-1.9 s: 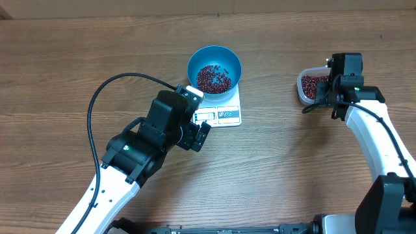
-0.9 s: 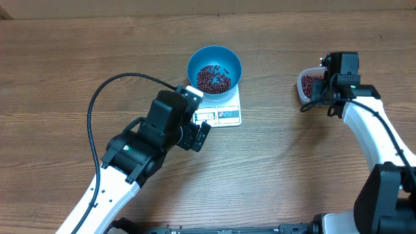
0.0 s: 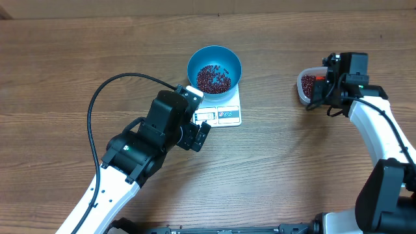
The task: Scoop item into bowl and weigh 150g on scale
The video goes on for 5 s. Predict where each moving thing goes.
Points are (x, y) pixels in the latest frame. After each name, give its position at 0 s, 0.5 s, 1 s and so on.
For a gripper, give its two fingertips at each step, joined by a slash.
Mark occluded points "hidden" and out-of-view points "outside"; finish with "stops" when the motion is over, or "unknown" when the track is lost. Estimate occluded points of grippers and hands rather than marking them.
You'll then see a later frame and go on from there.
orange measuring scoop: (321, 83) (321, 87) (319, 87) (322, 88) (325, 88) (328, 89) (329, 86) (330, 83) (312, 76) (278, 73) (250, 61)
robot's right gripper: (318, 91)/(318, 91) (320, 92)/(320, 92) (319, 94)/(319, 94) (322, 94)/(322, 94) (328, 94)/(328, 94) (336, 96)/(336, 96) (343, 94)/(343, 94) (342, 94)/(342, 94) (330, 89)/(330, 89) (294, 83)/(294, 83) (267, 69)/(267, 69)

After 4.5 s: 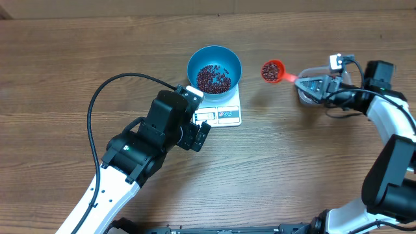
orange measuring scoop: (278, 73) (250, 61) (234, 59) (229, 57) (227, 57) (228, 56) (230, 56) (238, 61) (254, 66) (295, 68) (314, 72)
robot's right gripper: (294, 83)/(294, 83) (267, 69)/(267, 69) (249, 67)/(249, 67) (244, 65)/(244, 65) (244, 68)/(244, 68) (246, 66)/(246, 66) (248, 63)/(248, 63) (251, 70)/(251, 70) (267, 76)/(267, 76) (293, 77)/(293, 77) (326, 91)/(326, 91)

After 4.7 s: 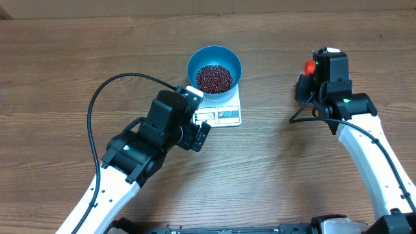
orange measuring scoop: (311, 69) (316, 74) (321, 78) (326, 83) (325, 83) (319, 84) (316, 84) (315, 86) (315, 87) stops
robot's right gripper: (310, 84)/(310, 84) (339, 95)/(339, 95) (336, 95)/(336, 96) (329, 98)/(329, 98) (329, 95)/(329, 95) (319, 99)/(319, 99) (315, 96)/(315, 96) (315, 95)/(315, 95) (318, 96)/(318, 96) (318, 97)/(318, 97) (323, 95)/(323, 95)

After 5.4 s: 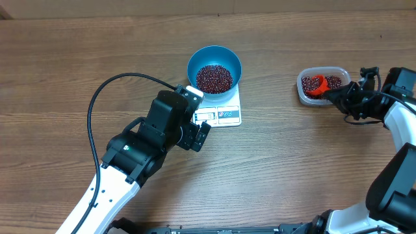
orange measuring scoop: (320, 87) (326, 84) (313, 78) (275, 75) (246, 70) (233, 63) (230, 61) (229, 58) stops
robot's right gripper: (326, 95)/(326, 95) (335, 94)/(335, 94) (330, 89)/(330, 89) (289, 86)/(289, 86) (262, 80)/(262, 80) (247, 73)/(247, 73) (246, 73)/(246, 73) (246, 70)/(246, 70) stops

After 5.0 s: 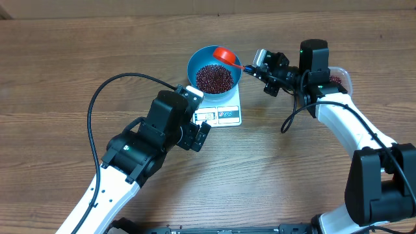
orange measuring scoop: (228, 58) (232, 54) (263, 52) (315, 63) (341, 77) (333, 84) (326, 85) (316, 88) (316, 90) (321, 91) (325, 88)
robot's right gripper: (247, 69)/(247, 68) (247, 68)/(247, 68) (271, 64)/(272, 64) (329, 83)/(329, 83) (341, 95)/(341, 95) (336, 99)/(336, 99) (325, 100)/(325, 100) (313, 100)/(314, 100) (321, 101)/(321, 101) (327, 104)/(327, 104) (335, 102)/(335, 102)

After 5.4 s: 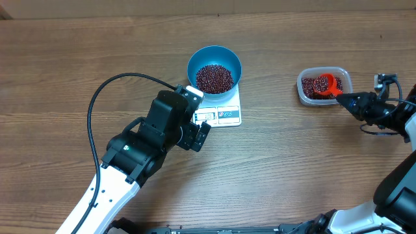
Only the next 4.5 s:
orange measuring scoop: (328, 86) (325, 80) (323, 76) (296, 75) (256, 73) (238, 68) (233, 63) (231, 62) stops
robot's right gripper: (338, 98)/(338, 99) (336, 94)/(336, 94) (336, 91)/(336, 91) (312, 89)/(312, 89) (271, 84)/(271, 84) (246, 80)/(246, 80) (247, 74)/(247, 74) stops

